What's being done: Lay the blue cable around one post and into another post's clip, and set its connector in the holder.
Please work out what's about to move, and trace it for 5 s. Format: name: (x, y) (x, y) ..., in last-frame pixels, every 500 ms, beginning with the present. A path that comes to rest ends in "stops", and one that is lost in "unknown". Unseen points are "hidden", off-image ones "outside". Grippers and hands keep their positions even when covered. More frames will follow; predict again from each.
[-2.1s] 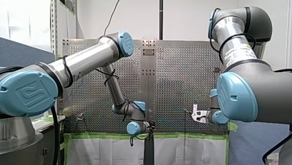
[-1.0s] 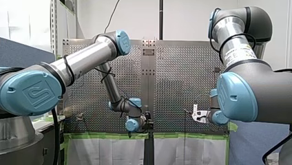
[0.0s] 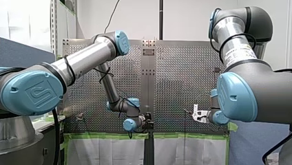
robot's left gripper: (150, 116) (151, 118) (148, 120) (147, 119) (145, 118) (143, 119) (143, 119) (143, 119) (144, 119) (143, 119) (146, 119)

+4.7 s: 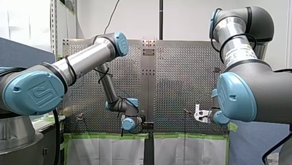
blue cable: (113, 119) (113, 119) (113, 119) (113, 119) (114, 119) (114, 119) (115, 119) (115, 119) (116, 119) (118, 118) (120, 117)
robot's left gripper: (144, 119) (147, 119) (147, 119) (147, 119) (147, 120) (150, 120) (151, 120) (152, 120) (152, 121) (157, 121) (166, 117)
robot's right gripper: (206, 116) (207, 116) (207, 116) (207, 116) (209, 115) (210, 115) (211, 115) (211, 115) (212, 115) (215, 115) (218, 112)

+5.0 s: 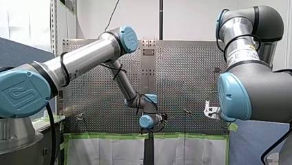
blue cable: (120, 117) (122, 117) (123, 117) (124, 118) (124, 118) (125, 117) (125, 116) (125, 115) (125, 114) stops
robot's left gripper: (166, 117) (165, 116) (165, 118) (164, 121) (163, 120) (162, 118) (161, 115) (160, 115) (161, 113) stops
robot's right gripper: (218, 112) (221, 111) (222, 110) (220, 108) (221, 111) (221, 111) (221, 110) (221, 112) (221, 108) (221, 107) (223, 105)

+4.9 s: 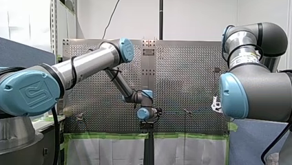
blue cable: (126, 113) (126, 114) (125, 114) (125, 113) (125, 113) (125, 113) (125, 113) (125, 113) (125, 111) (127, 107) (128, 101)
robot's left gripper: (161, 112) (162, 115) (169, 116) (176, 115) (176, 115) (175, 115) (175, 115) (175, 116) (173, 110) (166, 99) (162, 90)
robot's right gripper: (222, 104) (221, 107) (218, 107) (217, 108) (216, 108) stops

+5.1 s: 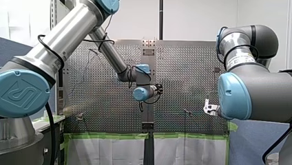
blue cable: (129, 100) (130, 96) (132, 93) (132, 93) (133, 95) (133, 96) (133, 95) (133, 94) (132, 92) (133, 89) (136, 87)
robot's left gripper: (161, 88) (155, 83) (146, 76) (140, 78) (136, 94) (132, 99) (126, 106) stops
robot's right gripper: (213, 109) (212, 109) (211, 109) (211, 109) (211, 109) (210, 109) (210, 109) (209, 107) (205, 96) (202, 90) (202, 84)

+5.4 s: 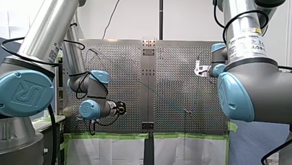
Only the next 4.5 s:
blue cable: (142, 84) (147, 87) (148, 89) (149, 90) (150, 90) stops
robot's right gripper: (205, 73) (214, 63) (218, 65) (219, 68) (219, 68) (222, 67) (222, 70) (221, 70) (220, 71) (218, 70)

